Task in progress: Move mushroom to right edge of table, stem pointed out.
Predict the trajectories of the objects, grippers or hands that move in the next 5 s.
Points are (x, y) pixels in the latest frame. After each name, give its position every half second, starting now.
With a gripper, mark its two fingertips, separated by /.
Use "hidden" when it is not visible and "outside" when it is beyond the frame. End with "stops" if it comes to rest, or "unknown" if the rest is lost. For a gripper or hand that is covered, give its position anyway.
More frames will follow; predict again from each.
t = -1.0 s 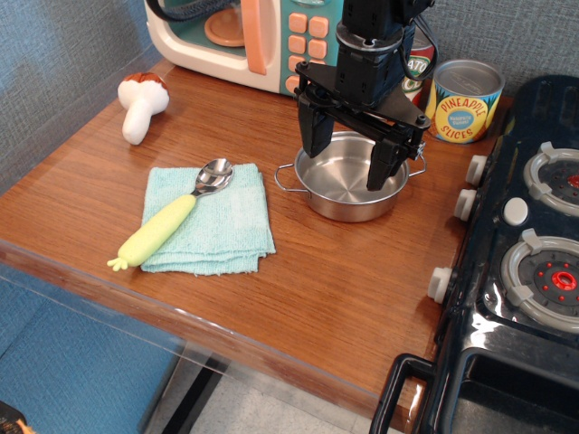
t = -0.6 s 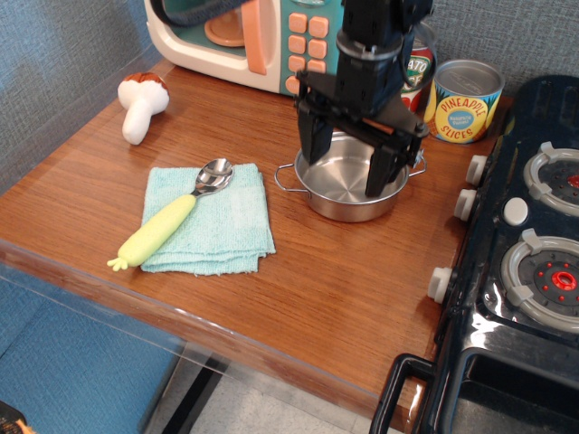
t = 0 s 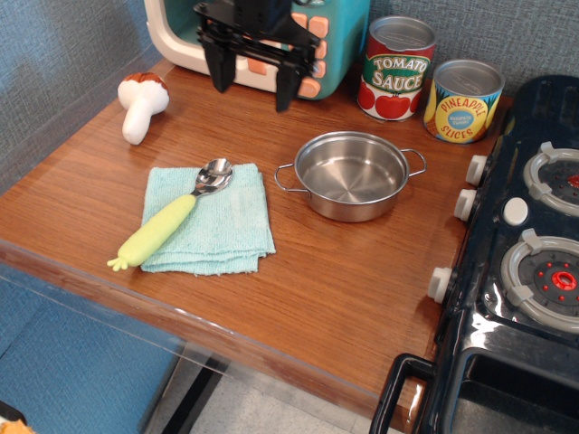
white plush mushroom with brown cap: (142, 105) (142, 105) (142, 105) (137, 104) (135, 95) (207, 112) (343, 198) (375, 230) (355, 230) (338, 257) (341, 290)
black robot gripper: (222, 90)/(281, 110) (138, 84)/(197, 97) (85, 109)/(146, 118) (99, 135)/(146, 141) (116, 131)/(139, 135) (183, 154)/(206, 159) (302, 241)/(326, 253) (331, 276)/(358, 289) (311, 279)/(350, 292) (288, 261)/(356, 279) (276, 250)/(361, 269)

